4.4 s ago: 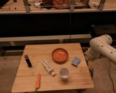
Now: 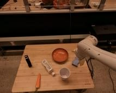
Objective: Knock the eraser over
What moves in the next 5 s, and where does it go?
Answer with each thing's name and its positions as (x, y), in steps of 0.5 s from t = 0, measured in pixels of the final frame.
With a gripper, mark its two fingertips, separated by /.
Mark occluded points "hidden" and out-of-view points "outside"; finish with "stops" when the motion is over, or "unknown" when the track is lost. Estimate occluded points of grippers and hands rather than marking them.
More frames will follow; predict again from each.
robot's right gripper: (80, 64)/(73, 52) (80, 63)/(72, 52) (76, 63)/(67, 52) (71, 62)/(62, 52) (69, 61)/(59, 52) (64, 60)/(54, 52) (60, 59)/(49, 52) (58, 59)/(46, 52) (55, 58)/(43, 52) (51, 58)/(39, 53) (48, 58)/(36, 53)

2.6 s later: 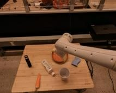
robot's right gripper: (64, 60)/(53, 52) (59, 59)/(48, 52) (57, 59)/(45, 52) (54, 58)/(43, 52) (51, 58)/(39, 53) (47, 58)/(35, 53) (44, 58)/(32, 54) (40, 58)/(33, 55) (36, 57)/(33, 56) (34, 56)/(31, 55) (33, 56)/(30, 55)

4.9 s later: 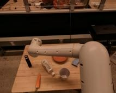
black and white eraser: (28, 61) (28, 61) (28, 61) (28, 61) (28, 61) (28, 61) (28, 61) (27, 62) (27, 62) (26, 62) (25, 63)
robot's right gripper: (33, 56)/(31, 55) (33, 56)/(30, 55) (32, 56)/(29, 55) (32, 56)/(29, 55) (31, 56)/(28, 55) (30, 56)/(27, 55) (29, 56)/(26, 55) (28, 56)/(25, 55) (27, 56)/(24, 56) (25, 56)/(22, 56) (24, 56)/(21, 56)

